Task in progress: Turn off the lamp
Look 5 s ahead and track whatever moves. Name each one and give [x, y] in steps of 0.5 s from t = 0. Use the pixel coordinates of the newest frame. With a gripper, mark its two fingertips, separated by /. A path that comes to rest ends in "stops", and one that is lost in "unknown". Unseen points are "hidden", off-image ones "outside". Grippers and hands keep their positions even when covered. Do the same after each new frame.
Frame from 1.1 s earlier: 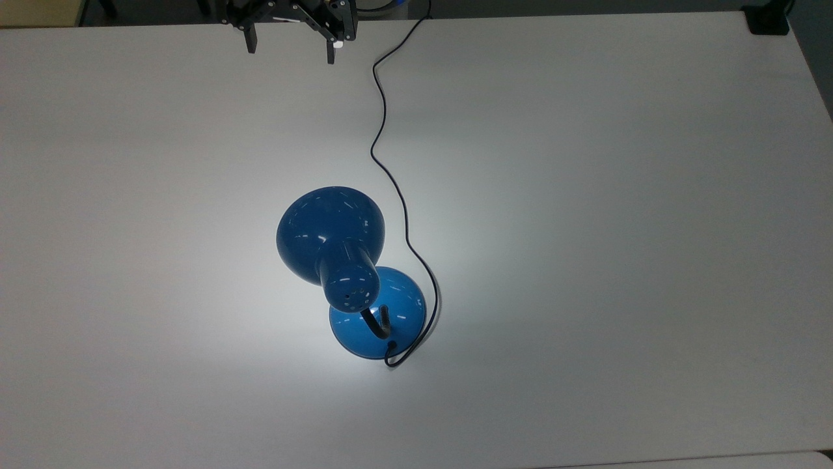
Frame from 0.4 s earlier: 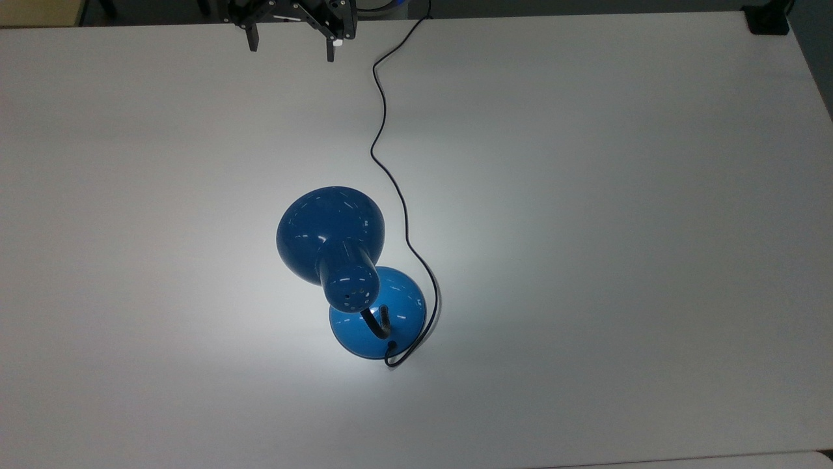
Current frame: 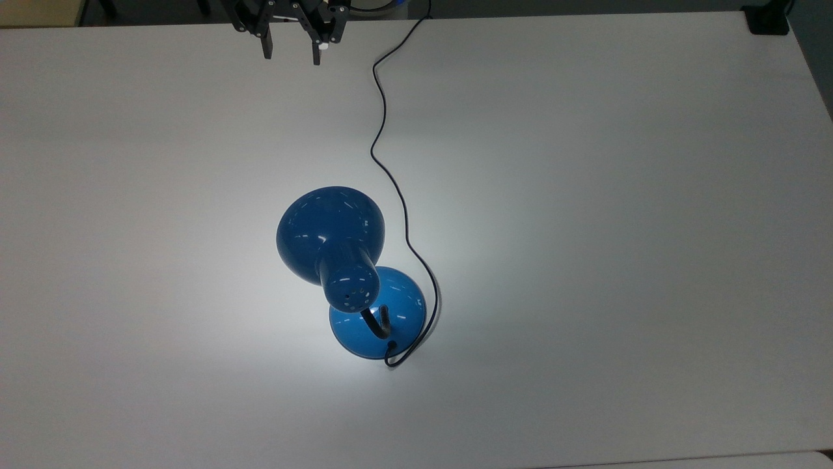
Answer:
black two-finger robot gripper: [268, 57]/[316, 64] [287, 62]/[294, 64] [289, 73]/[296, 74] [322, 157]/[328, 157] [354, 236]/[360, 236] [364, 268]/[370, 268] [363, 279]/[369, 279] [361, 282]/[367, 282] [360, 278]/[367, 278] [353, 230]/[360, 230] [341, 138]/[353, 138]

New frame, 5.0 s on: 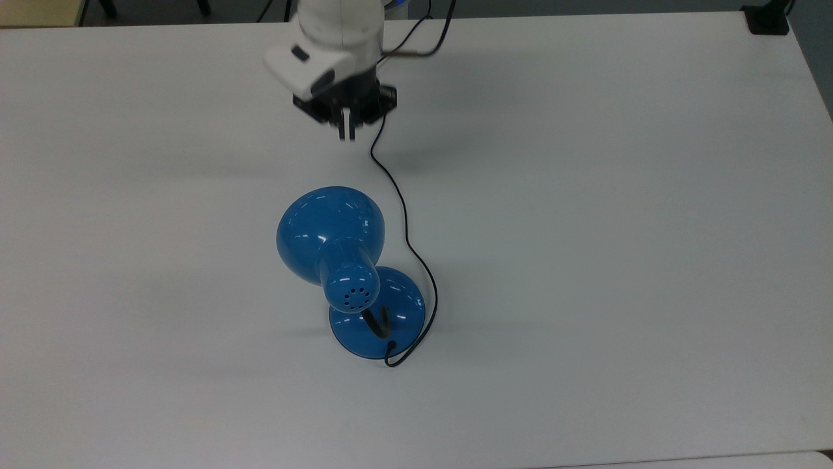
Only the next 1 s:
black two-finger robot gripper: [342, 139]/[353, 139] [296, 71]/[360, 76] [273, 49]/[351, 57]

